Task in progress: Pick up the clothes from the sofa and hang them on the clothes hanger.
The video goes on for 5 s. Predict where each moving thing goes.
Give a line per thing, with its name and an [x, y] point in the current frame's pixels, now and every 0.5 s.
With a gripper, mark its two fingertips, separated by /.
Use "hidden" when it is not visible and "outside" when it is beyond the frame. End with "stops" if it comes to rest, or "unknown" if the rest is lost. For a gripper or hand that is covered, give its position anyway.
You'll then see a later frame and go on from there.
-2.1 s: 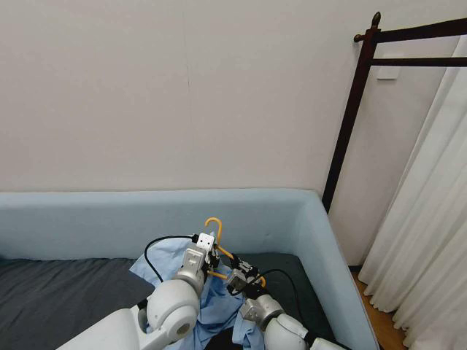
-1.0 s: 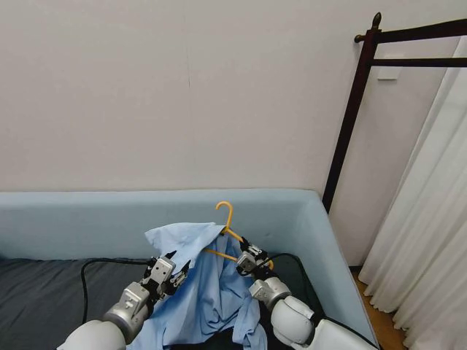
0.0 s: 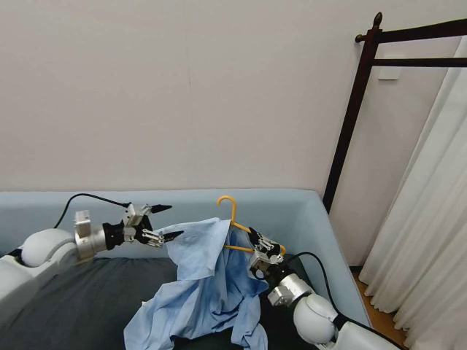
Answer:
light blue shirt: [203, 290] [202, 291] [201, 292] [199, 293] [196, 290] [191, 290] [189, 292] [187, 294] [187, 295] [189, 293] [192, 291]
orange plastic hanger: [232, 233] [228, 233] [224, 234] [218, 235] [209, 224] [202, 223] [199, 229] [196, 234] [193, 238] [190, 237] [186, 236]
robot's left gripper: [169, 209]/[180, 231] [192, 219]/[197, 236] [202, 234]/[204, 239] [198, 237]/[198, 238] [190, 233]/[190, 233] [183, 234]/[183, 234] [180, 239]/[180, 240] [179, 245]/[179, 245] [174, 248]/[174, 249] [170, 250]/[171, 250] [167, 247]/[167, 248]
robot's right gripper: [250, 231]/[250, 232] [249, 231]/[248, 232] [244, 230]/[243, 232] [240, 230]/[239, 231] [248, 229]/[239, 240] [249, 281]/[235, 305] [240, 272]/[228, 293] [237, 271]/[229, 288] [236, 272]/[233, 277] [231, 274]/[231, 274] [252, 247]/[252, 247]

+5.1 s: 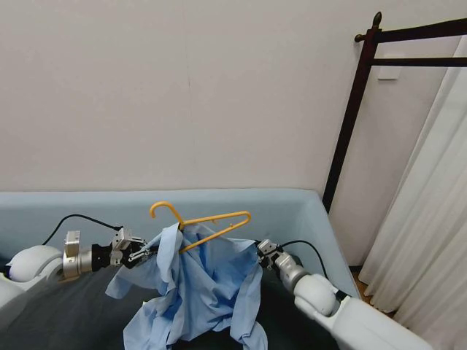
light blue shirt: [193, 290] [199, 286] [204, 281] [203, 275] [213, 258] [223, 242] [231, 236] [244, 242] [257, 251] [265, 258] [268, 264]
orange plastic hanger: [185, 236] [178, 250] [175, 253] [189, 225] [210, 195] [226, 174] [234, 168] [246, 179] [257, 194] [265, 206] [269, 216]
robot's left gripper: [166, 246]/[166, 246] [154, 261]/[154, 262] [152, 262]/[152, 263] [173, 234]/[173, 234] [189, 203]/[189, 203] [202, 180]/[202, 180] [207, 170]/[207, 171] [215, 173]/[215, 173] [232, 197]/[232, 197] [242, 209]/[242, 209] [243, 216]/[243, 216]
robot's right gripper: [256, 240]/[256, 240] [268, 217]/[267, 218] [274, 203]/[274, 203] [253, 223]/[253, 223] [237, 257]/[237, 257] [235, 266]/[235, 266] [248, 249]/[241, 256] [279, 207]/[256, 227] [328, 186]/[307, 209] [315, 202]/[298, 224] [302, 218]/[293, 231]

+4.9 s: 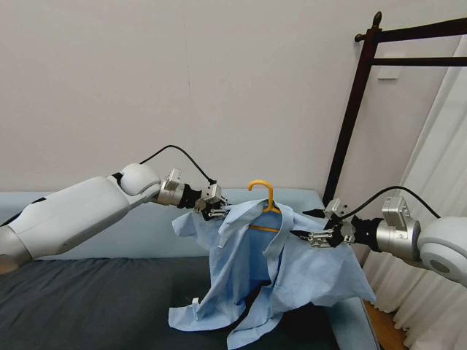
light blue shirt: [268, 264] [270, 266] [274, 266] [282, 264] [282, 264] [280, 265] [282, 267] [282, 267] [285, 263] [286, 252] [297, 232]
orange plastic hanger: [269, 215] [270, 218] [269, 216] [282, 206] [282, 202] [278, 204] [279, 206] [279, 207] [287, 203] [291, 188] [295, 158]
robot's left gripper: [242, 215]/[242, 216] [243, 218]/[243, 218] [241, 211]/[240, 219] [228, 186]/[228, 211] [214, 193]/[228, 218] [221, 195]/[239, 217] [235, 202]/[248, 220] [242, 210]/[247, 216] [248, 208]/[248, 208] [250, 200]/[250, 200] [256, 170]/[256, 170]
robot's right gripper: [304, 215]/[293, 230] [297, 228]/[296, 230] [296, 225]/[294, 227] [305, 220]/[303, 221] [305, 214]/[303, 216] [303, 219]/[301, 220] [303, 220]/[301, 221] [303, 219]/[302, 221] [308, 217]/[306, 218] [310, 201]/[308, 202] [318, 156]/[316, 157]

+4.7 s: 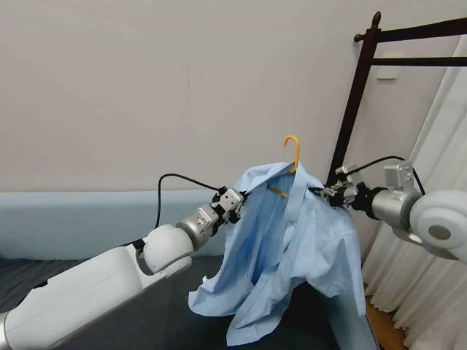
light blue shirt: [285, 246] [305, 223] [313, 220] [319, 221] [320, 226] [319, 228] [318, 231] [314, 226] [325, 225] [338, 229] [346, 219]
orange plastic hanger: [292, 179] [298, 144] [302, 142] [305, 142] [306, 145] [306, 148] [305, 150] [306, 149] [317, 142] [345, 143] [360, 130]
robot's left gripper: [246, 193]/[246, 193] [258, 163]/[258, 163] [244, 169]/[257, 178] [265, 189]/[291, 206] [286, 190]/[305, 199] [295, 189]/[311, 196] [296, 189]/[296, 189] [285, 178]/[285, 178] [259, 182]/[273, 191] [192, 217]/[221, 224] [165, 244]/[196, 247]
robot's right gripper: [314, 184]/[312, 184] [322, 149]/[320, 150] [330, 143]/[328, 144] [331, 150]/[329, 150] [330, 152]/[328, 153] [330, 154]/[328, 154] [329, 157]/[327, 158] [330, 157]/[327, 157] [342, 147]/[340, 147] [364, 151]/[361, 151] [387, 151]/[384, 151]

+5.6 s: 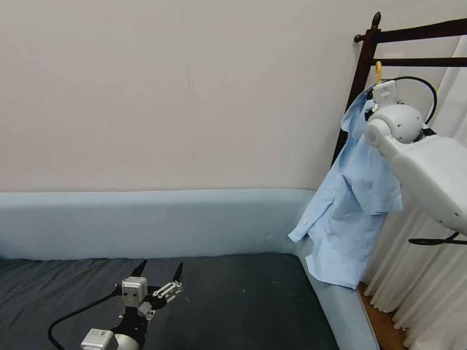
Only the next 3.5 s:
light blue shirt: [355, 193] [357, 180] [359, 174] [357, 176] [356, 181] stops
orange plastic hanger: [376, 100] [386, 86] [392, 82] [392, 83] [391, 87] [390, 90] stops
robot's left gripper: [146, 264]/[179, 266] [144, 269]/[178, 270] [139, 272]/[174, 271] [136, 273]/[172, 272] [136, 277]/[173, 277] [136, 286]/[173, 283] [137, 306]/[174, 302] [140, 314]/[177, 311]
robot's right gripper: [382, 103]/[379, 104] [397, 83]/[394, 84] [390, 95]/[387, 95] [399, 91]/[396, 91] [399, 90]/[385, 91] [403, 120]/[371, 117] [396, 239]/[360, 239] [388, 303]/[349, 301]

